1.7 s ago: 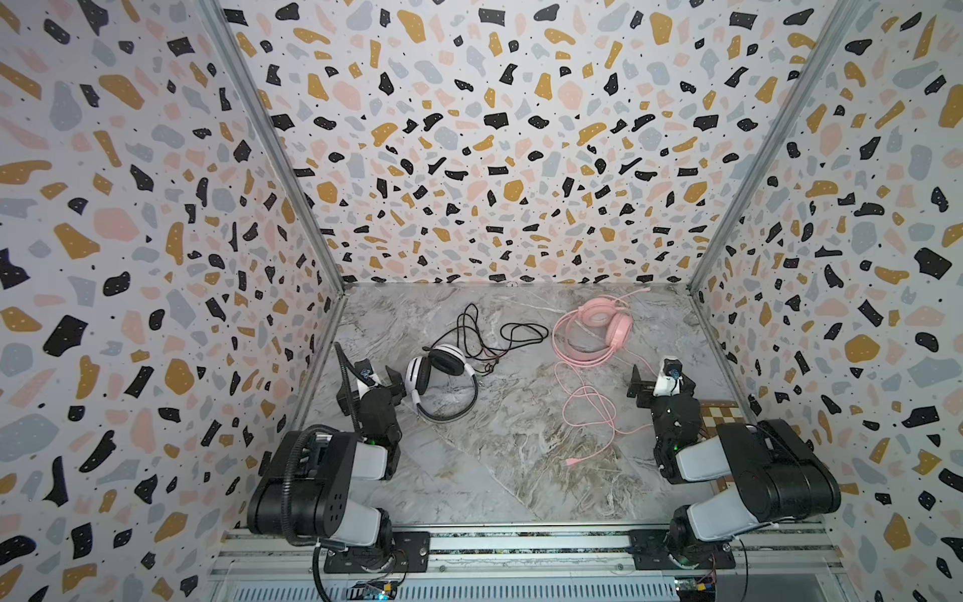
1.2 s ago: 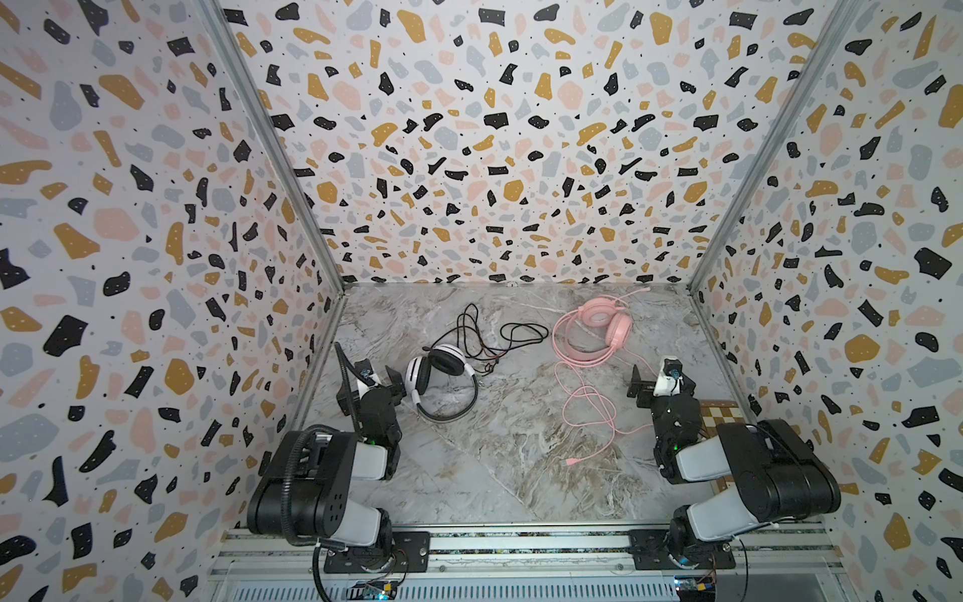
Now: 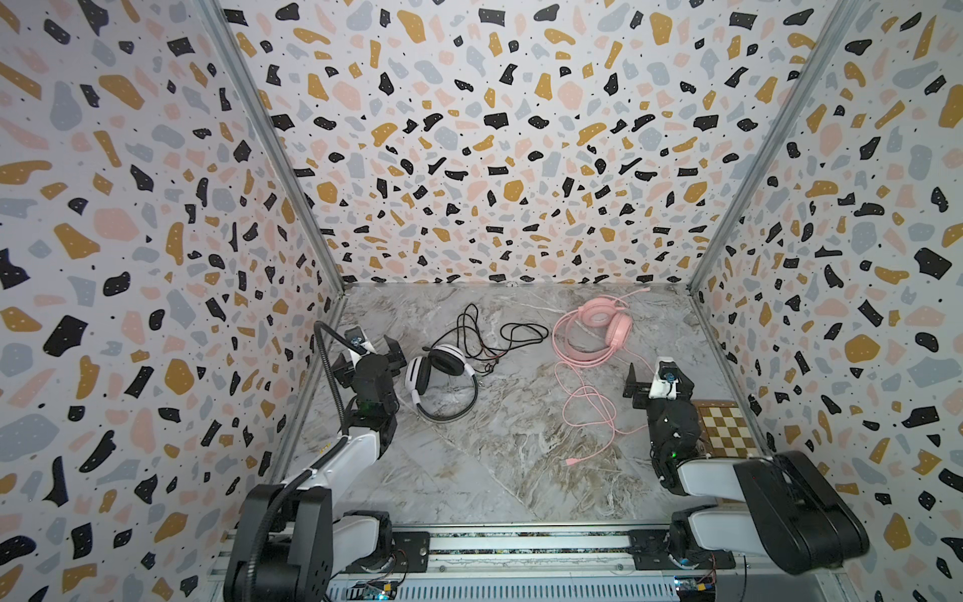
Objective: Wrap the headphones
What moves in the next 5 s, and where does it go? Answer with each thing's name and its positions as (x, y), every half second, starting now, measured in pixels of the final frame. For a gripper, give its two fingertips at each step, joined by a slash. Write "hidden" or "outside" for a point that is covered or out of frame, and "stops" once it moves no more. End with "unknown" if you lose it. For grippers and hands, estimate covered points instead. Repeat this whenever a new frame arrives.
black and white headphones: (442, 379) (442, 379) (442, 379) (442, 379) (442, 379) (442, 379) (447, 378) (461, 365) (477, 348) (485, 344) (493, 356)
robot's left gripper: (343, 353)/(382, 337) (363, 358)/(399, 340) (411, 401)/(444, 385) (449, 401)/(480, 402) (463, 410)/(487, 416) (467, 407)/(481, 412) (475, 402)/(475, 402) (494, 342)/(494, 342) (506, 325)/(506, 325) stops
robot's right gripper: (635, 363)/(676, 366) (610, 341)/(644, 341) (566, 372)/(595, 366) (561, 375)/(589, 369) (561, 377)/(590, 371) (560, 379)/(589, 373) (560, 380)/(589, 373) (557, 381)/(584, 374) (536, 369)/(550, 359) (517, 364)/(512, 354) (502, 371)/(501, 370)

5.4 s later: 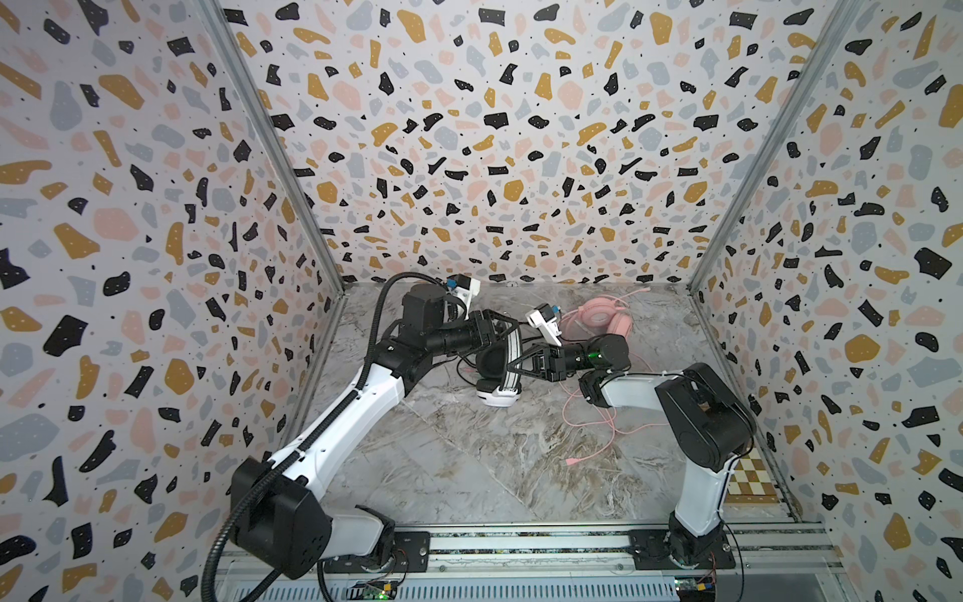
black and white headphones: (500, 366) (500, 368) (495, 358) (487, 302) (484, 258) (481, 247) (476, 243) (469, 239) (454, 266) (448, 300) (448, 319)
black headphone cable: (497, 345) (497, 346) (497, 345) (497, 341) (497, 339) (497, 338) (496, 338) (497, 341) (511, 353) (518, 362) (518, 367)
robot's left gripper: (507, 329)/(519, 323) (513, 342)/(522, 336) (520, 332)/(520, 332) (503, 264)/(503, 264) (496, 221)/(496, 221) (494, 213)/(494, 213) (494, 216)/(494, 215) (479, 210)/(479, 210) (472, 234)/(473, 234) (457, 258)/(457, 258) (458, 286)/(458, 286)
robot's right gripper: (508, 370)/(508, 370) (506, 374)/(505, 374) (510, 369)/(506, 366) (541, 347)/(543, 340) (496, 339)/(505, 331) (497, 337)/(508, 328) (481, 331)/(491, 319) (500, 354)/(500, 353) (513, 332)/(514, 331) (534, 332)/(535, 332) (530, 349)/(530, 347)

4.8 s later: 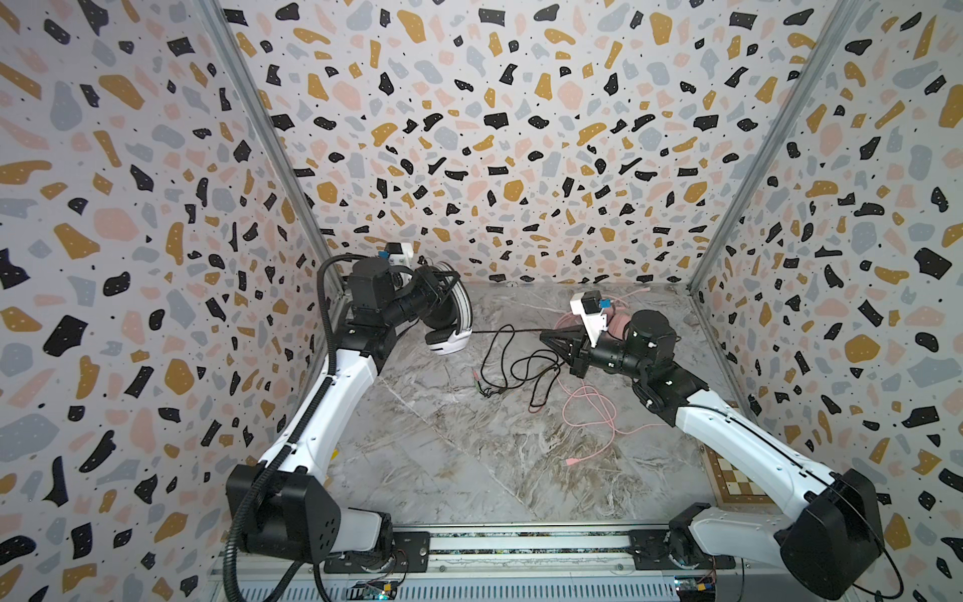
black and white headphones: (447, 313) (449, 328) (450, 342) (451, 357) (449, 373) (448, 382) (466, 378) (499, 362) (505, 376) (504, 388) (493, 396)
black headphone cable: (519, 366) (516, 368) (514, 370) (511, 374) (511, 384) (510, 389) (524, 394) (545, 395) (553, 402) stops
robot's left gripper: (457, 275)/(457, 275) (454, 287)/(455, 287) (475, 309)/(475, 308) (464, 323)/(464, 323) (439, 333)/(439, 333) (441, 335)/(441, 335) (441, 345)/(440, 330) (440, 320)/(465, 315) (456, 327)/(476, 347) (483, 344)/(493, 367) (483, 346)/(489, 361)
robot's right gripper: (540, 337)/(541, 336) (495, 376)/(495, 374) (481, 358)/(482, 356) (495, 376)/(501, 364) (474, 385)/(487, 364) (457, 374)/(467, 362) (469, 372)/(473, 366) (508, 344)/(513, 339) (517, 359)/(521, 355) (516, 367)/(517, 362) (507, 380)/(508, 375)

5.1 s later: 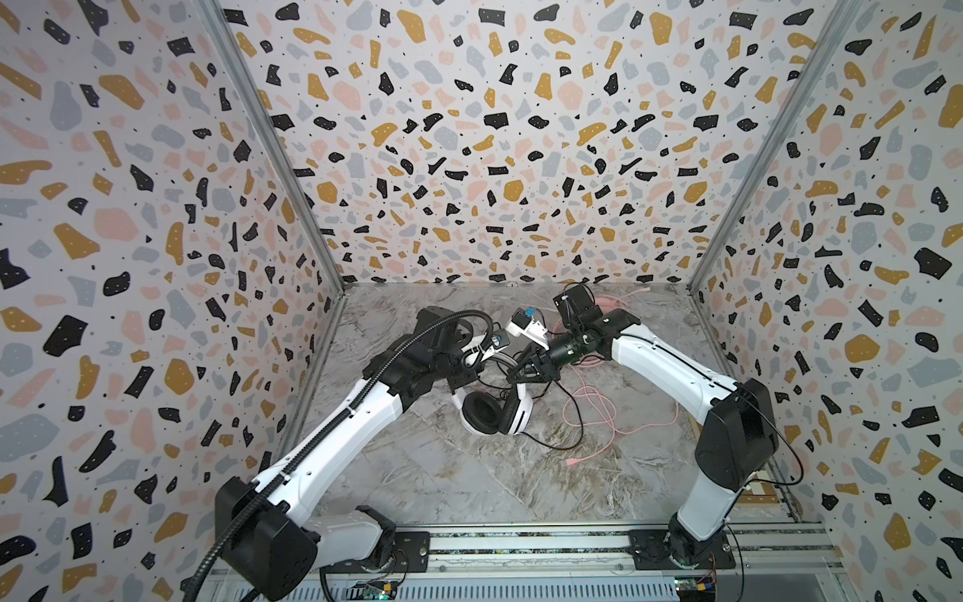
black and white headphones: (491, 397) (475, 376) (459, 355) (451, 349) (453, 351) (453, 351) (454, 354) (448, 353) (427, 323) (462, 358) (488, 372)
black headphone cable: (548, 406) (539, 394) (530, 381) (525, 376) (524, 376) (522, 376) (522, 376) (526, 382) (520, 374) (524, 345) (508, 320)
robot's left gripper: (482, 345)/(488, 358) (483, 353)/(483, 354) (430, 332)/(430, 332) (412, 316)/(413, 316) (413, 317)/(413, 318) (413, 317)/(414, 318) (415, 320)/(416, 320) (406, 321)/(407, 321) (386, 302)/(386, 302) (428, 323)/(429, 323) (470, 354)/(470, 354)
robot's right gripper: (506, 379)/(507, 373) (507, 375)/(508, 367) (528, 366)/(534, 352) (536, 361)/(552, 358) (538, 367)/(549, 366) (538, 370)/(545, 369) (535, 372)/(542, 370) (549, 370)/(550, 370) (545, 385)/(546, 385) (525, 298)/(525, 298) (504, 231)/(505, 230)

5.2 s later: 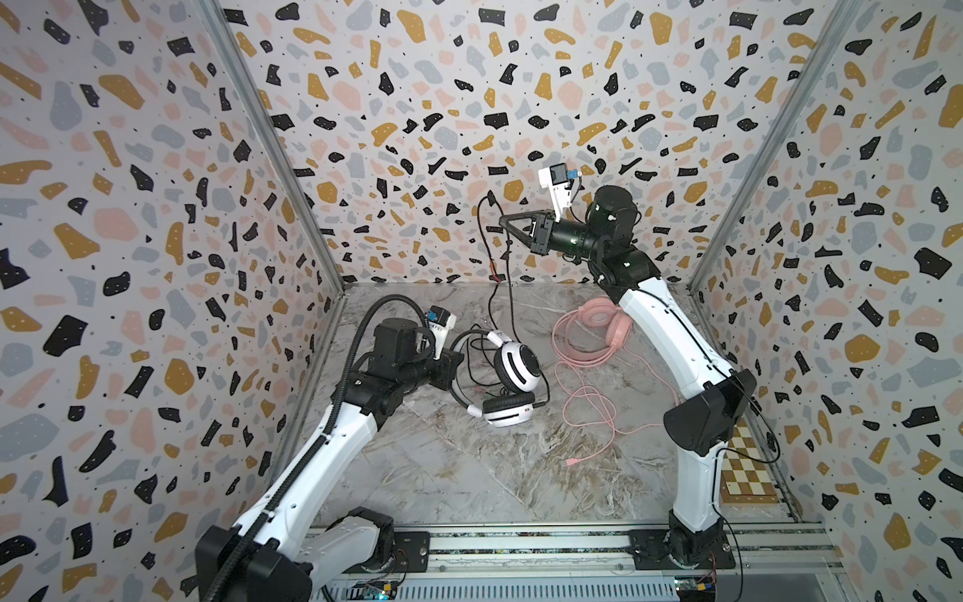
black and white headphones: (500, 379) (486, 354) (472, 332) (462, 314) (462, 304) (463, 296) (471, 303) (478, 307) (494, 331) (515, 376) (517, 386)
black headphone cable: (501, 309) (491, 327) (491, 342) (492, 352) (499, 344) (506, 337) (506, 343) (503, 352) (504, 349) (509, 369) (513, 380)
robot's left gripper: (464, 354)/(465, 354) (454, 346)/(454, 346) (428, 334)/(428, 334) (415, 326)/(415, 325) (430, 314)/(431, 314) (437, 308)/(438, 308) (449, 316)/(449, 316) (457, 314)/(458, 313) (466, 332)/(466, 332) (487, 368)/(488, 368) (488, 375)/(488, 375)
robot's right gripper: (499, 225)/(500, 225) (493, 279)/(493, 278) (510, 345)/(510, 345) (509, 357)/(509, 357) (529, 349)/(529, 349) (548, 330)/(548, 330) (522, 298)/(522, 298) (506, 329)/(506, 329) (533, 310)/(533, 310) (533, 293)/(533, 293) (539, 309)/(541, 309)

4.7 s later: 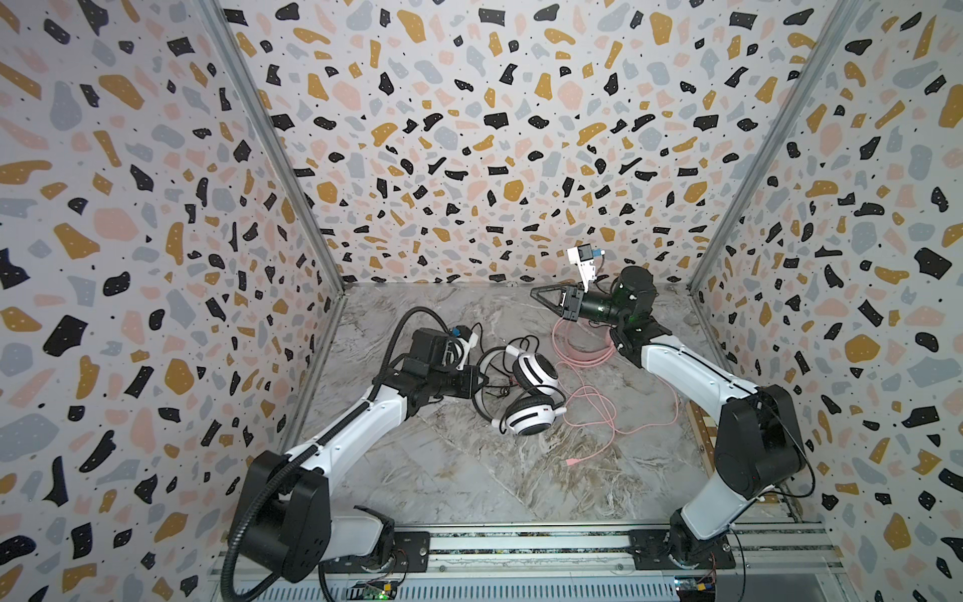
black and white headphones: (522, 391) (515, 384) (510, 390) (510, 408) (511, 420) (508, 418) (493, 397) (478, 374) (473, 375) stops
black headphone cable: (512, 378) (513, 381) (509, 378) (512, 370) (512, 358) (510, 350) (512, 351) (514, 351) (512, 358) stops
robot's left gripper: (489, 378)/(489, 378) (481, 367)/(482, 367) (478, 374)/(479, 374) (481, 381)/(481, 381) (489, 409)/(490, 409) (479, 408)/(480, 408) (457, 395)/(457, 395) (435, 373)/(435, 373) (431, 377)/(431, 377) (425, 373)/(426, 372) (422, 374)/(422, 374)
robot's right gripper: (531, 295)/(531, 295) (543, 324)/(550, 324) (515, 396)/(529, 392) (527, 376)/(527, 375) (518, 286)/(519, 286) (517, 278)/(517, 278) (528, 311)/(528, 310) (528, 323)/(529, 321) (527, 325)/(528, 323) (540, 336)/(550, 334) (519, 369)/(535, 368)

